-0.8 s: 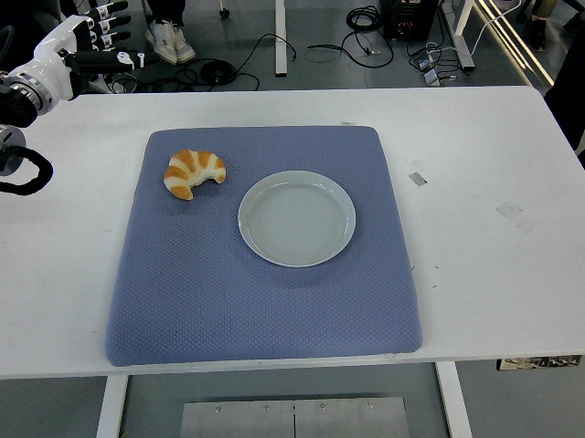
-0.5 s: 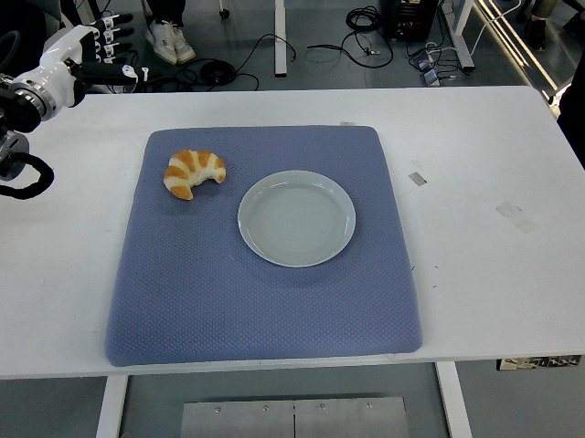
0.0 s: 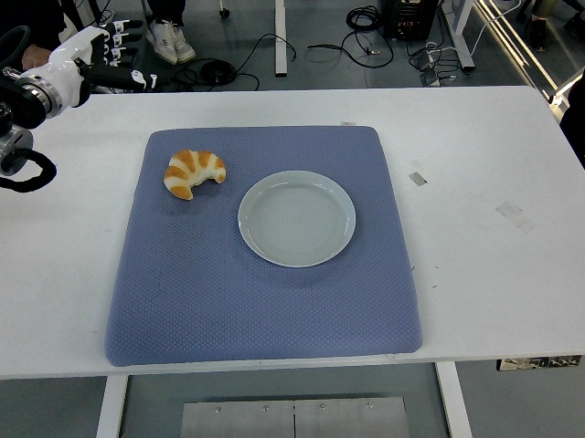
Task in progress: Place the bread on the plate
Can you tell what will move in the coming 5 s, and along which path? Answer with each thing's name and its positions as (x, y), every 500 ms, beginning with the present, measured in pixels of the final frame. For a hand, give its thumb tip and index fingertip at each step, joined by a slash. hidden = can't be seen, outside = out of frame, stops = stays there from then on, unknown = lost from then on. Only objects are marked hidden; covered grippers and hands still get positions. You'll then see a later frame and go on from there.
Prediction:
white and black robot hand: (165, 83)/(143, 24) (166, 94)/(145, 27) (181, 114)/(168, 48) (194, 138)/(187, 75) (199, 168)/(196, 108) (199, 170)/(198, 112) (197, 172)/(199, 116) (191, 180)/(195, 127) (191, 183)/(196, 134) (199, 183)/(204, 140) (197, 185)/(201, 147)

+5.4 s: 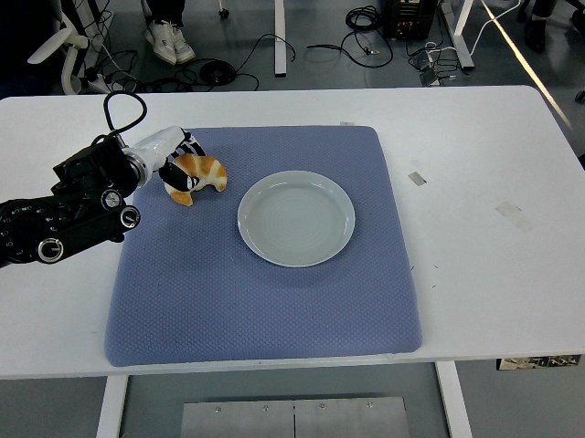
croissant bread: (195, 178) (199, 169) (221, 149) (266, 158) (295, 181) (295, 199) (293, 202) (297, 200) stops
white and black robot hand: (198, 183)/(205, 154) (203, 173)/(208, 147) (225, 151)/(231, 126) (269, 162)/(278, 136) (298, 185)/(309, 159) (298, 203)/(310, 178) (296, 210)/(308, 176) (296, 220)/(311, 151) (273, 141)/(267, 70) (188, 60)/(155, 1) (140, 35)/(98, 0)

